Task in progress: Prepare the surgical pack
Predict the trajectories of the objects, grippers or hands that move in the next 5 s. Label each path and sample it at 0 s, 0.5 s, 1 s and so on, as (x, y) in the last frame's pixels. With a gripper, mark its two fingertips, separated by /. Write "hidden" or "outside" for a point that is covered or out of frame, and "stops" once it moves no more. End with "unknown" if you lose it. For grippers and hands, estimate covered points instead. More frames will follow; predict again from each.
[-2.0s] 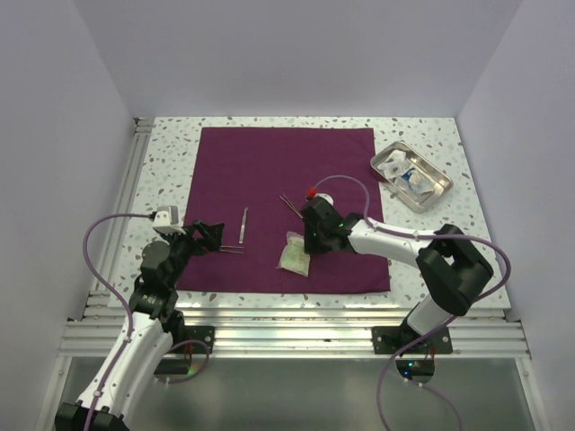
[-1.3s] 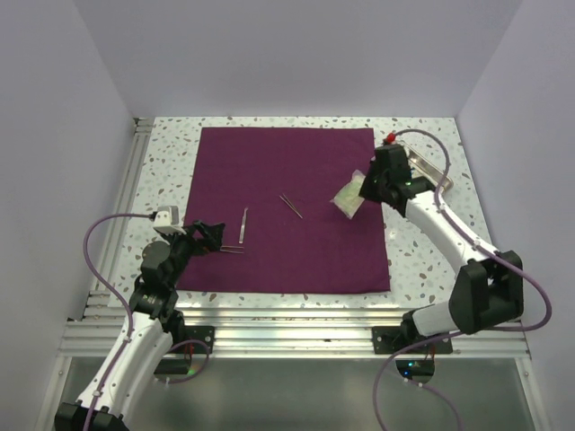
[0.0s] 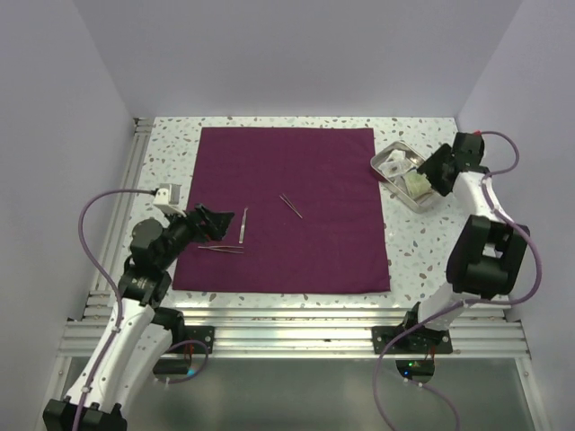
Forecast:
short metal tweezers: (290, 206) (290, 206) (290, 206) (290, 206) (290, 206) (290, 206) (295, 202) (321, 187) (372, 161) (394, 156) (397, 164)
robot's left gripper: (208, 211)/(232, 213) (229, 222)/(237, 230) (231, 217)/(242, 223) (220, 223)/(241, 227) (203, 224)/(228, 224) (202, 226)/(227, 225) (202, 226)/(227, 225) (203, 226)/(228, 226) (204, 226)/(229, 226) (205, 226)/(230, 226) (211, 229)/(235, 231)
robot's right gripper: (419, 172)/(432, 185) (357, 175)/(373, 182) (330, 191)/(347, 195) (288, 206)/(303, 201) (288, 205)/(298, 200) (290, 210)/(296, 206) (293, 208)/(293, 208) (324, 193)/(324, 193) (389, 160)/(389, 160) (395, 158)/(395, 158) (390, 161)/(390, 161)

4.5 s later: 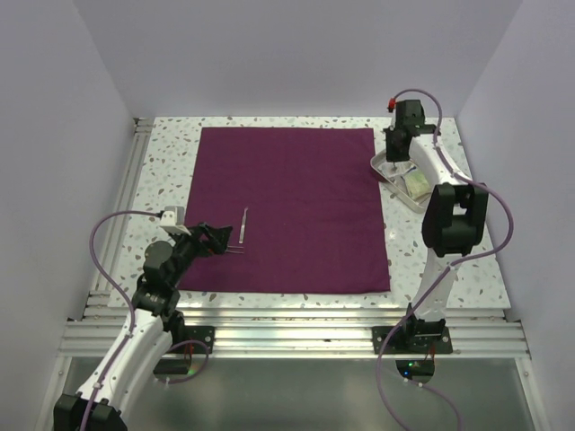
short metal tweezers: (394, 157) (397, 165) (403, 167) stops
metal scalpel handle: (243, 225) (243, 225) (243, 225) (243, 225) (243, 225) (243, 225) (243, 225) (243, 225) (245, 226) (251, 225) (294, 198)
robot's left gripper: (205, 226)/(230, 226) (212, 230)/(235, 231) (213, 230)/(237, 232) (213, 229)/(237, 231) (211, 227)/(235, 229) (200, 230)/(226, 227) (181, 232)/(206, 222) (181, 234)/(206, 223) (182, 234)/(208, 224) stops
robot's right gripper: (394, 160)/(394, 160) (390, 161)/(390, 161) (404, 170)/(405, 169) (393, 164)/(410, 153) (320, 188)/(342, 180) (256, 221)/(279, 219) (238, 215)/(258, 217) (236, 217)/(249, 218) (245, 220)/(250, 220) (248, 221)/(250, 220) (279, 186)/(281, 185)

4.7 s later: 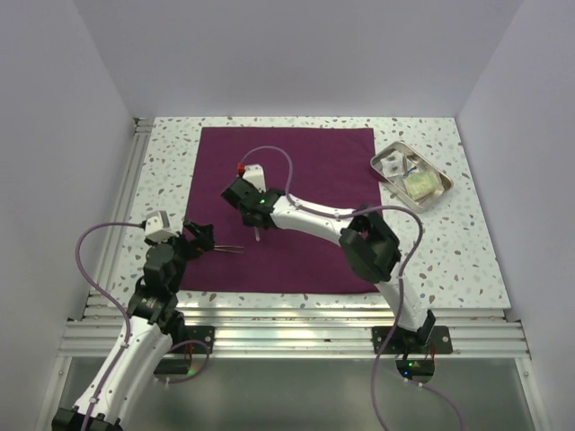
metal scalpel handle: (255, 224) (326, 180) (361, 170) (380, 167) (393, 167) (394, 175) (394, 180) stops
robot's left gripper: (184, 234)/(210, 225) (188, 234)/(214, 226) (191, 233)/(217, 226) (194, 233)/(219, 227) (198, 231)/(223, 226) (200, 230)/(225, 226) (200, 231)/(225, 227) (192, 232)/(218, 225) (195, 238)/(218, 226) (195, 257)/(212, 232) (197, 244)/(201, 228)
robot's right gripper: (255, 215)/(257, 214) (318, 172)/(320, 171) (358, 163)/(360, 161) (372, 166)/(374, 165) (399, 167)/(401, 166) (393, 175)/(403, 167) (347, 158)/(372, 140) (306, 203)/(333, 190) (286, 226)/(307, 214) (302, 216)/(329, 209) (329, 209)/(359, 206)

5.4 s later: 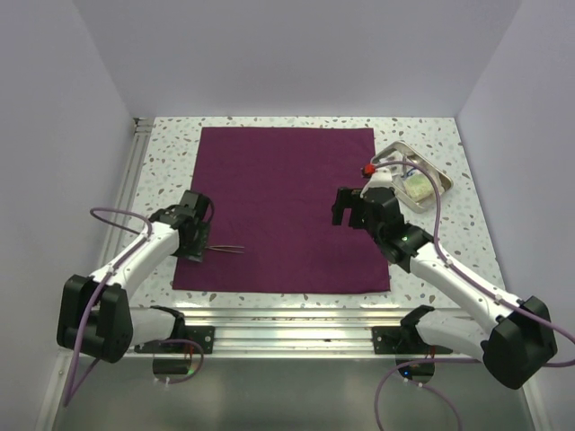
long metal forceps: (221, 249) (221, 249) (222, 250) (235, 239) (250, 228) (265, 226) (267, 227) (280, 218) (319, 195) (369, 173) (393, 174)
robot's left gripper: (200, 254)/(204, 236) (203, 257)/(207, 243) (207, 248)/(207, 248) (214, 235)/(214, 235) (248, 212)/(248, 212) (261, 209)/(261, 209) (263, 213)/(263, 213) (250, 213)/(266, 213) (233, 220)/(254, 218) (231, 234)/(252, 234) (230, 231)/(252, 234)
robot's right gripper: (334, 207)/(364, 206) (336, 205)/(366, 205) (337, 206)/(367, 206) (333, 209)/(364, 207) (291, 229)/(311, 222) (263, 239)/(275, 232) (263, 237)/(270, 233) (273, 231)/(273, 231) (342, 184)/(343, 183) (383, 170)/(384, 169) (412, 177)/(413, 176)

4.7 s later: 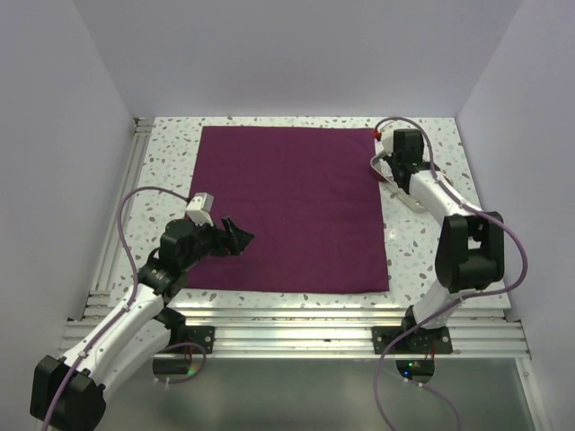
green gauze packet: hidden (420, 186) (420, 186) (420, 187) (419, 187) (417, 189) (415, 192) (415, 198) (401, 215) (360, 238) (326, 252)
short metal tweezers: hidden hidden hidden hidden hidden hidden hidden hidden (402, 203) (376, 213) (355, 233)
metal scalpel handle: (394, 181) hidden hidden hidden hidden hidden hidden hidden (379, 210) (345, 222) (315, 233)
long metal forceps: (392, 171) (394, 177) hidden hidden hidden hidden hidden hidden (402, 206) (377, 215) (356, 235)
steel tray: (411, 176) (411, 176) (411, 176) (411, 176) (411, 176) (411, 177) (411, 179) (417, 183) (407, 201) (367, 225) (338, 242)
white sealed packet: (394, 164) hidden hidden hidden hidden hidden hidden hidden (405, 183) (369, 206) (347, 220)
blue-printed clear packet: hidden hidden hidden hidden hidden hidden hidden (417, 186) (406, 203) (369, 226) (342, 241)
robot's right gripper: (412, 169)/(413, 169) (408, 173)/(409, 173) (403, 173)/(413, 165) (395, 170)/(402, 165) (388, 180)/(394, 175) (385, 187)/(391, 184) (387, 188)/(387, 188) (393, 181)/(394, 181) (380, 200)/(381, 200) (340, 209)/(341, 209) (323, 221)/(324, 222)

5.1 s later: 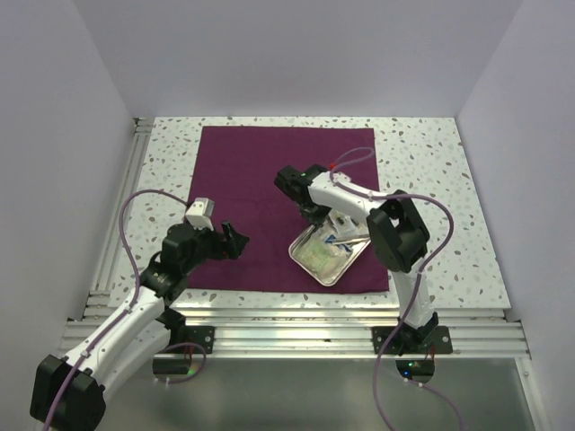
green gauze packet: (317, 256) (303, 243) stops
short metal tweezers: (350, 239) (335, 229) stops
metal scalpel handle: (307, 236) (293, 224) stops
long metal forceps: (351, 241) (337, 231) (336, 233) (336, 233) (336, 233) (336, 233) (336, 233) (336, 233) (336, 233) (336, 233) hidden
steel tray: (331, 246) (317, 233) stops
white sealed packet: (342, 224) (329, 213) stops
blue-printed clear packet: (335, 245) (322, 233) stops
robot's right gripper: (320, 221)/(321, 221) (308, 208)/(308, 208) (307, 200)/(317, 208) (307, 179)/(318, 191) (351, 202)/(368, 220) (376, 243)/(397, 267) (376, 274)/(394, 293) (375, 280)/(388, 294) (379, 281)/(387, 289) (378, 278)/(378, 278) (358, 243)/(358, 244)

